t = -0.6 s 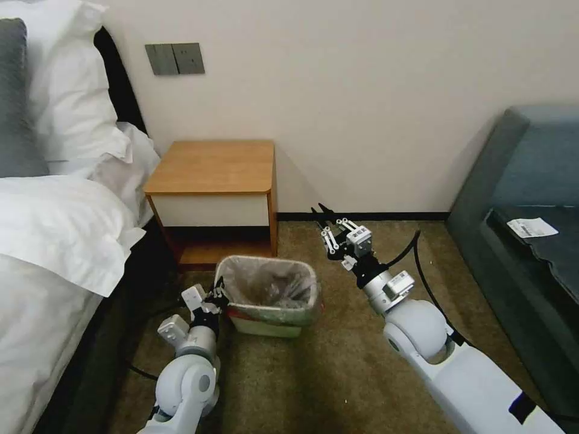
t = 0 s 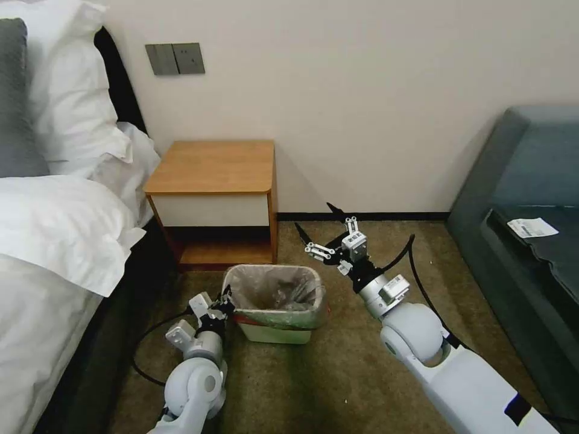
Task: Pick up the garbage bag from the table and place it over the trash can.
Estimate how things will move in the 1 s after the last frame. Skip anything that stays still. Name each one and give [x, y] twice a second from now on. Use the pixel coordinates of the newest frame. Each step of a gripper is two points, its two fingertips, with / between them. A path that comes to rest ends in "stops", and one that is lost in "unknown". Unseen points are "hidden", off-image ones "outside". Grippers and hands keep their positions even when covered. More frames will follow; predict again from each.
robot's left gripper: [226, 287]/[228, 286] [219, 294]/[236, 282] [210, 296]/[235, 277]

